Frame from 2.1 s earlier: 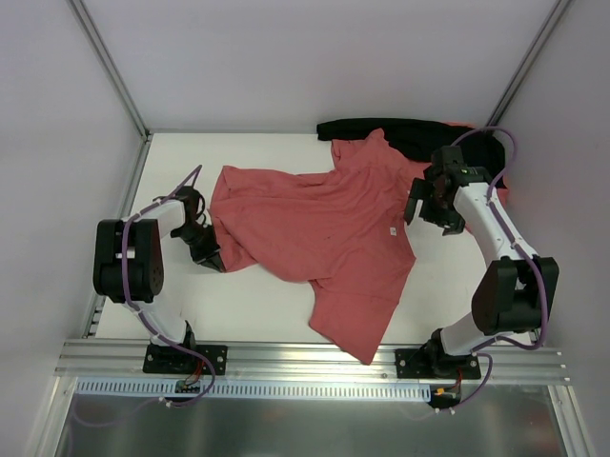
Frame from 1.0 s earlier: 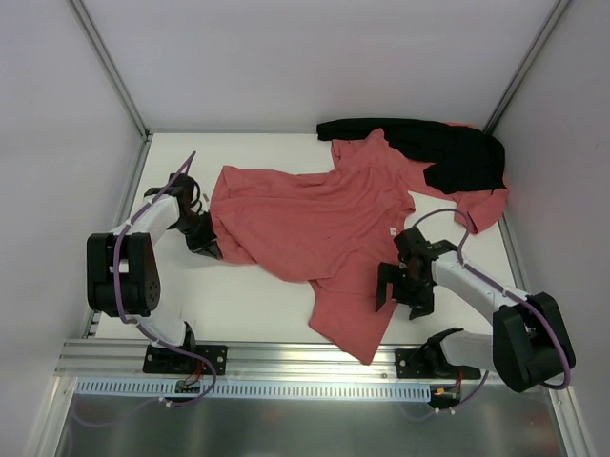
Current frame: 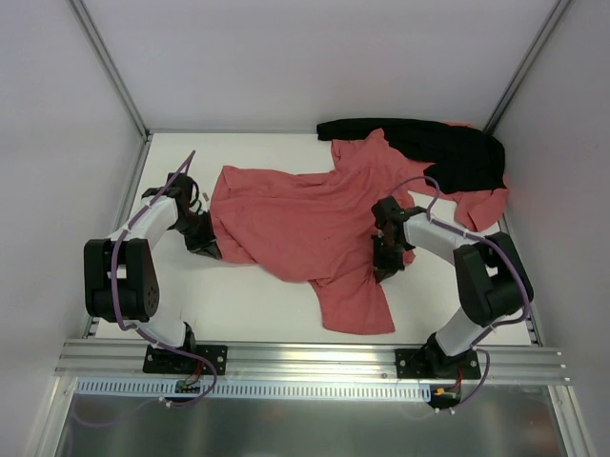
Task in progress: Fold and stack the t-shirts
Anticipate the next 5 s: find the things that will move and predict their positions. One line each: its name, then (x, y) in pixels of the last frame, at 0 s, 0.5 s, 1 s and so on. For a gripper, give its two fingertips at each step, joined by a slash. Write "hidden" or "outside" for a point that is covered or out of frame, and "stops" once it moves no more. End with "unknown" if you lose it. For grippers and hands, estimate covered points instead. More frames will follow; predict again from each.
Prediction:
salmon red t-shirt: (325, 228) (319, 218) (319, 218) (319, 218) (320, 218) (320, 217) (330, 209) (338, 198) (312, 211) (324, 227) (334, 231)
robot's left gripper: (219, 256)/(220, 256) (218, 254)/(219, 254) (218, 253)/(219, 253) (218, 252)/(219, 252) (217, 251)/(218, 251) (217, 251)/(218, 250) (214, 236)/(215, 236) (183, 183)/(184, 183) (174, 179)/(175, 178) (158, 171)/(160, 171) (124, 175)/(125, 175)
robot's right gripper: (377, 280)/(377, 280) (379, 236)/(382, 236) (389, 242)/(415, 244) (393, 268)/(419, 271) (390, 268)/(415, 271) (402, 270)/(402, 270) (409, 229)/(409, 229) (451, 176)/(451, 176) (492, 160)/(492, 160) (536, 146)/(536, 146) (606, 141)/(606, 141)

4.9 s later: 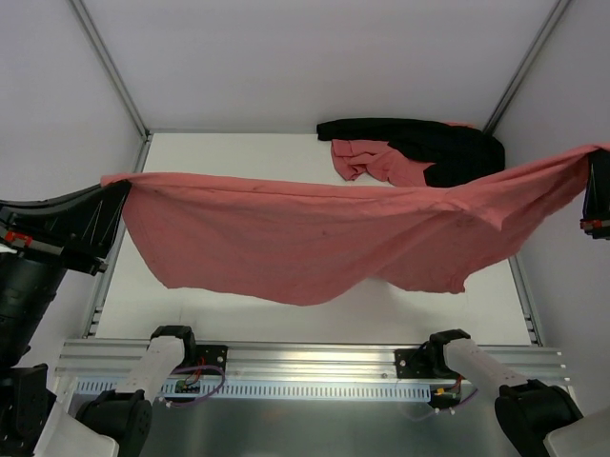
salmon red t-shirt: (338, 229) (322, 234) (331, 224) (343, 190) (361, 145) (346, 198) (327, 229) (297, 159) (341, 167) (344, 205) (332, 227)
robot's left gripper: (124, 174)/(126, 175) (97, 157)/(98, 158) (130, 139)/(131, 139) (175, 56)/(176, 56) (156, 74)/(158, 74) (133, 117)/(134, 118) (168, 120)/(169, 120) (186, 25)/(187, 24) (170, 80)/(171, 80) (191, 140)/(192, 140) (196, 135)/(197, 135)
robot's right gripper: (603, 145)/(603, 145) outside (580, 100)/(580, 100) (448, 55)/(448, 55) (552, 55)/(552, 55) (598, 91)/(598, 91) (514, 79)/(514, 79) (423, 57)/(423, 57) (545, 34)/(545, 34) (492, 130)/(492, 130) (489, 122)/(489, 122)

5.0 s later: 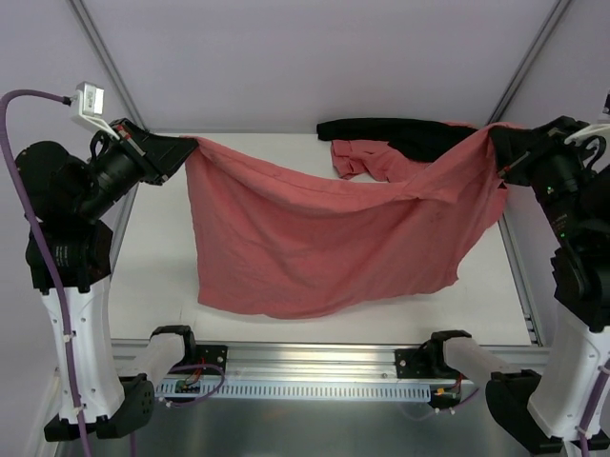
salmon red t-shirt: (334, 229) (318, 192) (349, 103) (336, 188) (326, 218) (322, 241) (319, 255) stops
robot's left gripper: (194, 137)/(195, 137) (207, 72)/(208, 71) (197, 47)/(197, 47) (230, 205)/(230, 205) (227, 246)/(228, 245) (219, 283)/(220, 282) (195, 283)/(223, 262) (219, 212)/(236, 190) (222, 168)/(237, 148) (218, 179)/(240, 167) (219, 195)/(238, 186)
robot's right gripper: (496, 126)/(496, 126) (426, 68)/(426, 68) (461, 35)/(461, 35) (404, 189)/(404, 189) (396, 260)/(396, 260) (425, 295)/(425, 295) (429, 261)/(467, 275) (394, 177)/(422, 193) (373, 144)/(393, 163) (377, 146)/(393, 168) (383, 145)/(397, 167)

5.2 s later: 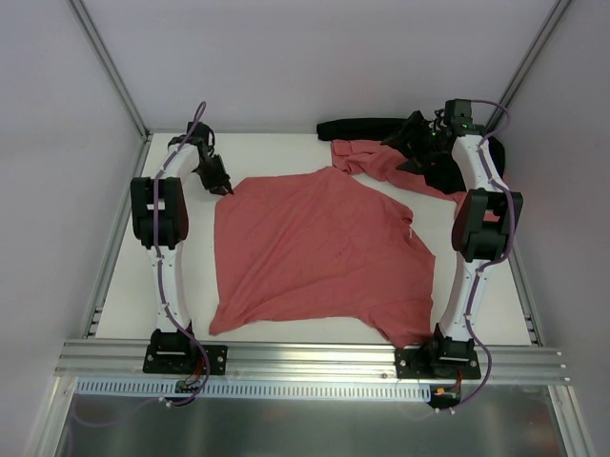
salmon red t-shirt: (319, 255) (313, 253) (307, 250) stops
robot's left gripper: (228, 195)/(232, 193) (229, 193)/(229, 193) (199, 186)/(225, 176) (198, 193)/(226, 184) (191, 191)/(217, 179) (181, 186)/(205, 172) (183, 184)/(208, 173) (182, 188)/(208, 183) (201, 188)/(224, 185) (193, 188)/(217, 185) (179, 183)/(204, 179)

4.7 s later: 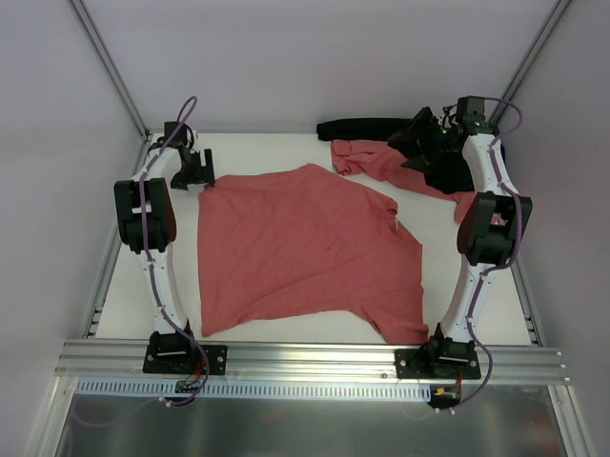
robot's left gripper: (188, 188)/(212, 185) (176, 181)/(201, 177) (178, 183)/(203, 178) (182, 189)/(206, 185) (192, 188)/(216, 185) (199, 188)/(212, 186) (203, 189)/(215, 188) (210, 187)/(211, 187) (202, 185)/(203, 185) (198, 180)/(199, 180) (183, 172)/(213, 168)
robot's right gripper: (389, 141)/(402, 165) (389, 141)/(402, 165) (389, 140)/(402, 164) (389, 139)/(401, 164) (389, 138)/(401, 163) (391, 137)/(403, 162) (392, 136)/(403, 161) (392, 137)/(403, 162) (386, 151)/(397, 175) (376, 163)/(388, 187) (375, 167)/(387, 190)

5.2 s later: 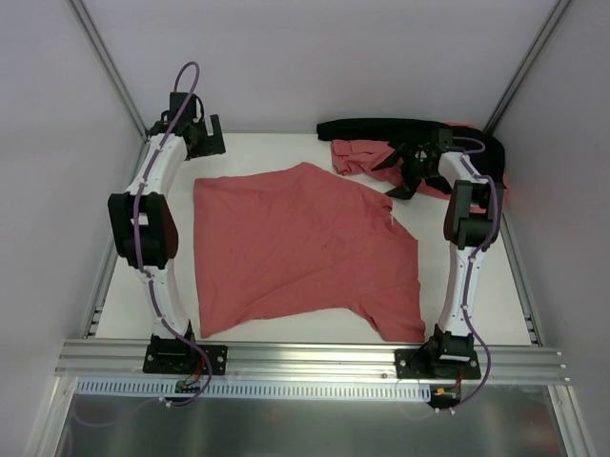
salmon red t-shirt: (302, 248) (302, 248) (302, 248) (302, 248) (302, 248) (308, 246) (317, 243) (323, 241) (320, 245) stops
robot's left gripper: (190, 158)/(221, 152) (195, 159)/(226, 153) (197, 166)/(228, 159) (207, 164)/(236, 157) stops
robot's right gripper: (373, 171)/(385, 194) (370, 186)/(370, 186) (369, 181)/(378, 198) (393, 183)/(401, 200) (385, 199)/(387, 203) (389, 196)/(389, 196) (409, 156)/(409, 156) (392, 206)/(392, 206) (363, 236)/(382, 258) (363, 171)/(376, 187) (359, 193)/(370, 208)

